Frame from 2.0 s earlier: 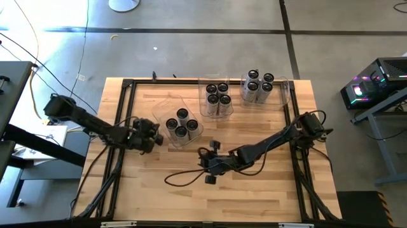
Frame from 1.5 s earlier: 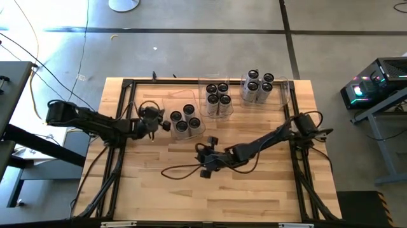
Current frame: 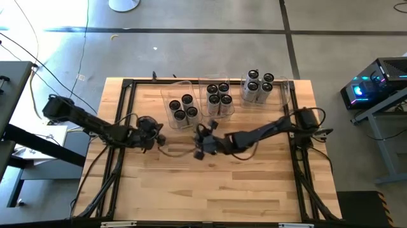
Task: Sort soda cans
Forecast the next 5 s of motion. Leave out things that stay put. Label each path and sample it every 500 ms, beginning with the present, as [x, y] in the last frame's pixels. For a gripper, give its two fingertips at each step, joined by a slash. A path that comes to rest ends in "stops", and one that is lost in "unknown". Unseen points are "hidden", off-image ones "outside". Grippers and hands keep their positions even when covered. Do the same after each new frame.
clear bin of soda cans: [181, 107] [182, 107] [185, 106] [188, 105] [191, 105] [192, 104] [191, 102] [189, 99] [189, 99] [189, 99] [186, 99]
clear bin of soda cans: [217, 99] [217, 99] [219, 99] [221, 99] [224, 99] [225, 99] [225, 99] [225, 99] [225, 99] [224, 99] [218, 99]
robot's left gripper: [163, 125]/[163, 125] [166, 114]/[166, 114] [171, 102]/[171, 102] [171, 91]/[171, 91] [165, 95]/[165, 95] [167, 116]/[167, 116] [161, 125]/[161, 125] stops
robot's right gripper: [191, 136]/[193, 132] [205, 160]/[207, 155] [207, 164]/[208, 159] [207, 161]/[209, 157] [197, 145]/[200, 141] [192, 129]/[195, 127] [185, 125]/[189, 122] [231, 141]/[232, 140] [251, 125]/[251, 125] [240, 117]/[240, 117] [229, 118]/[229, 118]

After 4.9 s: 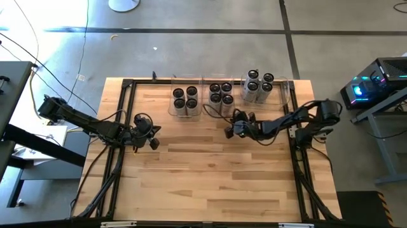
robot's left gripper: [161, 127]/[161, 127] [161, 128]/[161, 128] [163, 128]/[163, 128] [163, 124]/[163, 124] [161, 118]/[161, 118] [159, 111]/[161, 112] [157, 105]/[158, 106] [156, 102]/[158, 104] [157, 103]/[159, 104] [162, 107]/[163, 109] [163, 109]/[165, 110]
robot's right gripper: [230, 118]/[230, 118] [236, 119]/[236, 119] [255, 116]/[256, 116] [247, 125]/[254, 119] [239, 119]/[243, 108] [240, 105]/[245, 96] [238, 104]/[242, 97] stops

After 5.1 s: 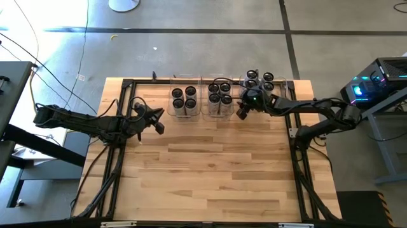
clear bin of soda cans: [262, 92] [259, 93] [257, 95] [256, 96] [256, 97] [256, 98] [257, 100] stops
robot's left gripper: [163, 109]/[164, 110] [163, 109]/[164, 110] [163, 109]/[164, 110] [164, 110]/[165, 111] [164, 111]/[166, 112] [165, 113]/[167, 114] stops
robot's right gripper: [237, 102]/[240, 98] [235, 104]/[237, 100] [233, 108]/[234, 106] [235, 113]/[236, 111] [238, 114]/[240, 108] [241, 122]/[243, 116] [242, 128]/[244, 123] [237, 128]/[239, 122] [236, 119]/[240, 112] [236, 118]/[238, 114] [235, 117]/[235, 117]

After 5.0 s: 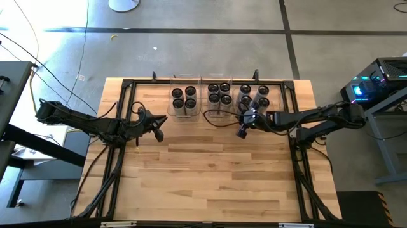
clear bin of soda cans: [256, 102] [257, 106] [259, 112] [261, 117] [261, 117] [261, 117] [261, 117] [260, 118] [256, 125] [260, 131] [260, 131]
robot's left gripper: [166, 116]/[167, 117] [166, 116]/[167, 118] [166, 116]/[167, 118] [167, 117]/[168, 119] [167, 117]/[168, 119] [182, 133]/[182, 133] [186, 141]/[186, 141] [185, 147]/[185, 147] [184, 147]/[184, 147] [184, 147]/[184, 147] [191, 145]/[191, 145]
robot's right gripper: [235, 117]/[235, 117] [236, 123]/[236, 123] [241, 133]/[241, 131] [247, 142]/[248, 135] [238, 151]/[239, 144] [249, 144]/[252, 138] [243, 138]/[245, 132] [245, 137]/[245, 136] [248, 149]/[248, 149] [260, 159]/[261, 155] [260, 167]/[261, 162]

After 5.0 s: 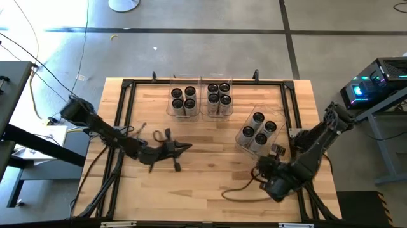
clear bin of soda cans: [260, 131] [260, 131] [260, 131] [259, 130] [258, 129] [259, 129] [259, 128] [257, 126] stops
robot's left gripper: [191, 145]/[191, 145] [220, 139]/[220, 139] [230, 137]/[230, 137] [234, 144]/[234, 144] [230, 145]/[230, 145] [233, 138]/[233, 138] [235, 143]/[235, 143] [233, 147]/[233, 147] [228, 133]/[228, 133] [232, 136]/[232, 136] [232, 139]/[232, 139]
robot's right gripper: [260, 167]/[261, 162] [269, 169]/[272, 166] [271, 153]/[271, 153] [269, 147]/[269, 147] [268, 144]/[269, 144] [269, 144]/[269, 144] [269, 143]/[269, 143] [268, 139]/[268, 139] [271, 140]/[271, 140] [269, 139]/[269, 139] [269, 136]/[269, 136]

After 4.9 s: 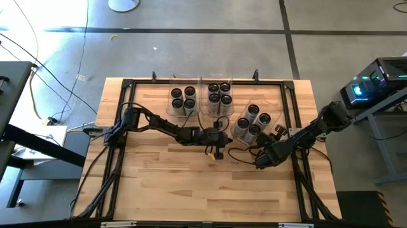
clear bin of soda cans: [184, 99] [184, 99] [184, 99] [184, 99] [184, 99] [184, 99] [184, 99] [182, 100] [178, 100] [174, 100] [172, 100]
clear bin of soda cans: [218, 99] [218, 99] [218, 99] [218, 99] [218, 99] [218, 99] [218, 99] [216, 99] [211, 99] [207, 99] [205, 99]
clear bin of soda cans: [256, 124] [256, 124] [256, 124] [256, 124] [256, 124] [256, 124] [254, 120] [251, 116] [248, 113] [245, 110] [244, 108]
robot's left gripper: [232, 140]/[232, 140] [230, 134]/[230, 134] [229, 136]/[229, 136] [222, 136]/[222, 136] [208, 131]/[208, 131] [206, 131]/[206, 131] [207, 131]/[207, 131] [207, 133]/[207, 133] [206, 139]/[206, 139] [199, 137]/[199, 137] [173, 127]/[173, 127]
robot's right gripper: [268, 136]/[268, 136] [271, 141]/[271, 141] [272, 137]/[272, 137] [272, 130]/[272, 130] [274, 131]/[274, 131] [267, 148]/[267, 148] [265, 136]/[265, 136] [264, 127]/[264, 127] [263, 120]/[263, 120] [258, 117]/[258, 117] [261, 124]/[261, 124]

